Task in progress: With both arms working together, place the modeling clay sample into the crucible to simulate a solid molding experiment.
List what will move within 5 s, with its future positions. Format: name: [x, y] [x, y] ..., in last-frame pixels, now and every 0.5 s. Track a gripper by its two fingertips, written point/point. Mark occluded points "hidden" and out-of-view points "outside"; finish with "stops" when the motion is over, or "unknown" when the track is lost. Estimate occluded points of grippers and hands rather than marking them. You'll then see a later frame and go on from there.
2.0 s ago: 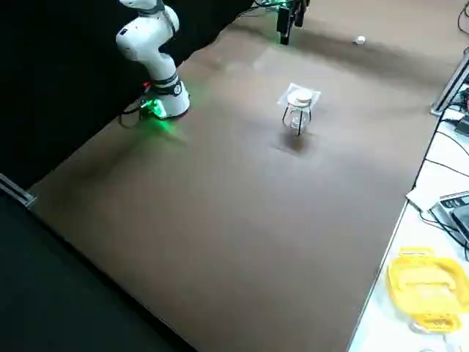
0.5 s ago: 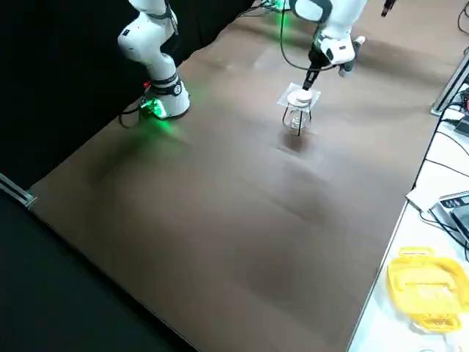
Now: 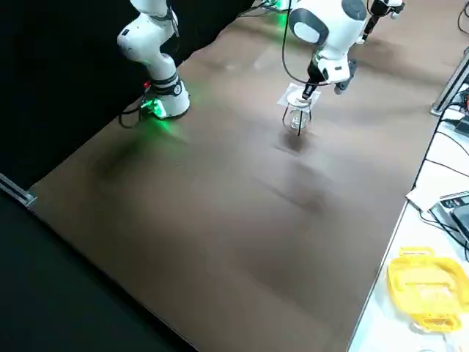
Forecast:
white crucible: [303, 96] [303, 96] [303, 96] [303, 96] [303, 95] [302, 95] [302, 95] [301, 96] [301, 92] [307, 78] [317, 58]
white modeling clay lump: [360, 40] [360, 40] [360, 40] [360, 40] [361, 39] [366, 32] [370, 26] [369, 20] [369, 14] hidden hidden
robot's left gripper: [364, 38]/[369, 32] [361, 41]/[364, 34] [360, 42]/[363, 36] [360, 43]/[362, 38] [361, 42]/[362, 39] [365, 36]/[366, 34] [371, 29]/[372, 26] [371, 23]/[372, 21] [373, 15]/[373, 12] [369, 14]/[369, 11] [364, 13]/[363, 11]
robot's right gripper: [305, 98]/[307, 93] [301, 104]/[303, 99] [301, 104]/[304, 99] [302, 100]/[305, 95] [301, 98]/[304, 94] [301, 99]/[303, 94] [298, 101]/[301, 96] [298, 101]/[299, 98] [299, 98]/[299, 97] [307, 77]/[308, 76] [320, 54]/[321, 53]

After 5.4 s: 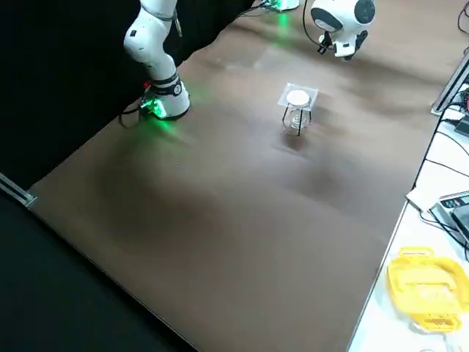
white crucible: [325, 42] [329, 38] [332, 35] [332, 36] [332, 37] [333, 52] [328, 67] [316, 78] [307, 88] [303, 93] [301, 94]
white modeling clay lump: hidden hidden hidden hidden hidden [334, 59] [328, 65] [316, 76] [307, 85] [303, 91] [301, 91]
robot's left gripper: [358, 16]/[357, 14] [350, 22]/[347, 20] [342, 27]/[339, 24] [343, 29]/[337, 24] [369, 19]/[360, 12] outside outside outside outside outside outside
robot's right gripper: [322, 46]/[322, 45] [327, 42]/[328, 41] [330, 37]/[331, 35] [330, 37]/[331, 36] [330, 38]/[331, 37] [331, 57]/[332, 56] [327, 69]/[327, 68] [314, 82]/[315, 81] [306, 90]/[306, 89] [299, 97]/[299, 95] [297, 98]/[298, 96]

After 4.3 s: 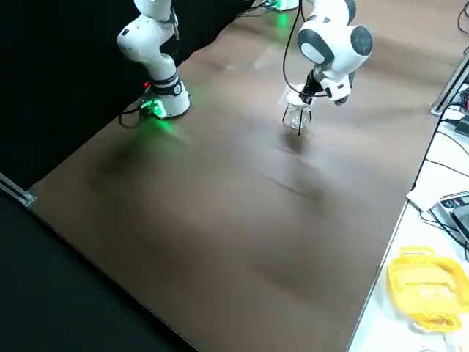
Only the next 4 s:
robot's right gripper: [301, 96]/[302, 95] [297, 97]/[298, 95] [297, 99]/[297, 98] [296, 102]/[298, 96] [297, 102]/[299, 95] [299, 99]/[301, 92] [306, 88]/[309, 74] [301, 74]/[305, 56] [295, 44]/[303, 27]

